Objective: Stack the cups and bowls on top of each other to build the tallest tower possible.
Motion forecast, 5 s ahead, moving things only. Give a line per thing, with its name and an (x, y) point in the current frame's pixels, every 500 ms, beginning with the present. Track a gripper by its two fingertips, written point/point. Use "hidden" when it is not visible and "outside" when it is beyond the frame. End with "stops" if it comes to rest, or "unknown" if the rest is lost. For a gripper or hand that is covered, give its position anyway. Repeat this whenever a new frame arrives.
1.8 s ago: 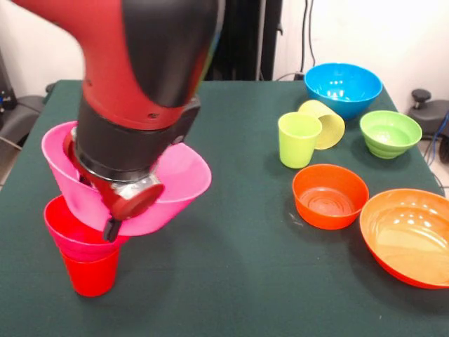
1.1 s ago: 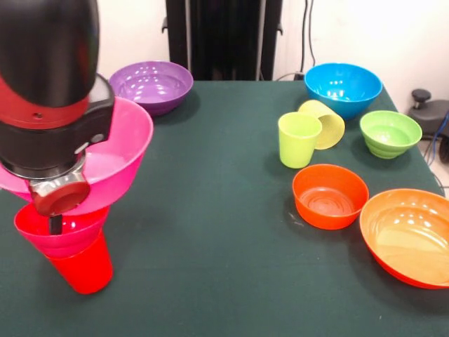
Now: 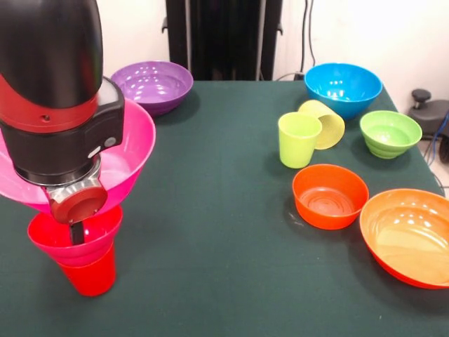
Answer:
large pink bowl: (70, 154) (65, 167) (65, 184) (59, 196) (51, 201) (63, 175) (81, 127) (82, 102) (90, 99) (85, 127) (83, 143)
small magenta bowl: (75, 232) (79, 237) (88, 246) (93, 251) stops
red cup: (88, 265) (88, 271) (98, 280) (104, 285) stops
gripper: (75, 240)/(60, 215) (84, 244)/(69, 220) (83, 240)/(75, 227) (70, 231)/(70, 231) (74, 235)/(74, 235) (98, 209)/(98, 209) (131, 130)/(131, 130) (131, 112)/(131, 112) (134, 124)/(134, 124) (129, 158)/(129, 158) (124, 174)/(124, 174)

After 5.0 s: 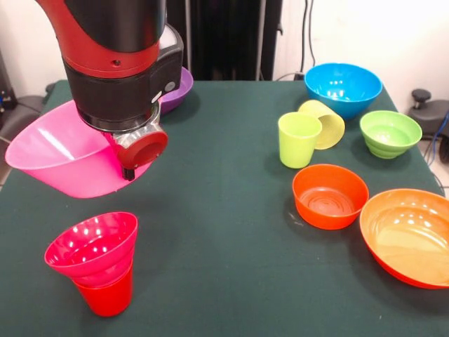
large pink bowl: (83, 143) (85, 145) (76, 178) (63, 200) (59, 207) (71, 189) (89, 136) (93, 98) (99, 85) (101, 80) (87, 83)
gripper: (124, 174)/(124, 174) (124, 176)/(124, 176) (109, 213)/(109, 213) (101, 234)/(101, 234) (93, 241)/(93, 241) (93, 223)/(93, 223) (114, 161)/(114, 161) (120, 121)/(120, 121) (130, 110)/(130, 110) (143, 97)/(143, 97) (128, 110)/(128, 110)

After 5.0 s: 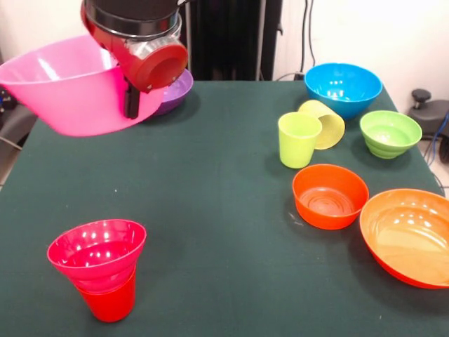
large pink bowl: (86, 83) (79, 108) (89, 133) (104, 161) (113, 173) (96, 168) (118, 116) (111, 44) (77, 62) (85, 73) (128, 154)
gripper: (122, 115)/(122, 115) (111, 146)/(111, 146) (135, 173)/(135, 173) (153, 203)/(153, 203) (151, 212)/(151, 212) (135, 209)/(135, 209) (155, 143)/(155, 143) (128, 77)/(128, 77) (79, 92)/(79, 92) (95, 103)/(95, 103) (123, 119)/(115, 100)

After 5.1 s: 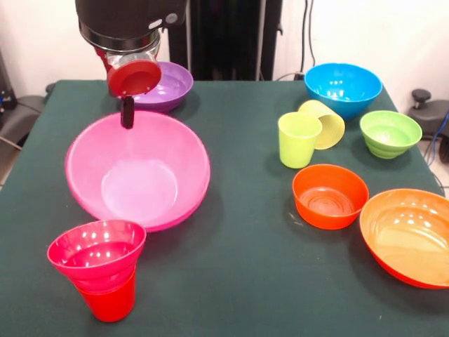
large pink bowl: (138, 171) (138, 183) stops
gripper: (123, 121)/(114, 100) (109, 133)/(100, 111) (113, 138)/(103, 116) (132, 141)/(122, 119) (152, 141)/(141, 121) (184, 131)/(172, 113) (213, 121)/(200, 104) (231, 121)/(218, 105) (249, 126)/(235, 110) (267, 137)/(253, 121) (251, 153)/(238, 137)

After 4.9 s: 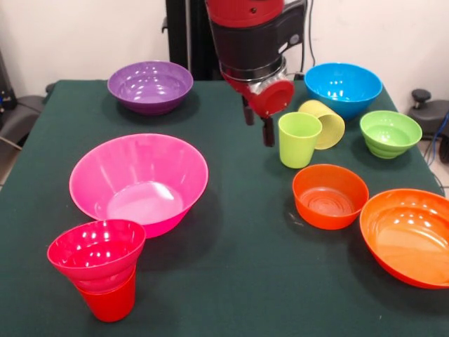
large pink bowl: (138, 185) (138, 185) (138, 185) (138, 185) (138, 185) (138, 185) (134, 186) (118, 184) (107, 175) stops
gripper: (259, 147)/(246, 130) (246, 159)/(233, 142) (246, 152)/(232, 136) (195, 137)/(184, 121) (119, 133)/(111, 118) (146, 132)/(133, 119) (167, 135)/(149, 124) (179, 152)/(155, 149) (216, 164)/(190, 167) (240, 164)/(212, 169) (234, 164)/(206, 168)

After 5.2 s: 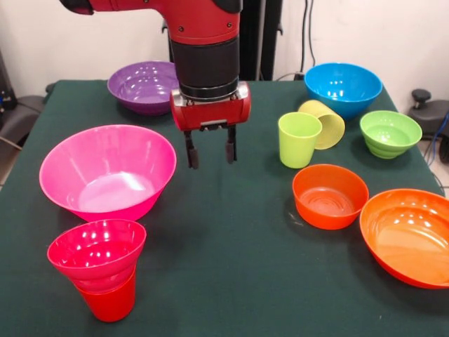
gripper: (230, 161)/(202, 165) (220, 139)/(193, 143) (224, 113)/(200, 117) (247, 97)/(225, 102) (251, 88)/(229, 93) (251, 86)/(229, 90) (266, 86)/(243, 87) (270, 89)/(246, 89) (272, 92)/(247, 92) (279, 106)/(256, 106) (279, 115)/(258, 115)

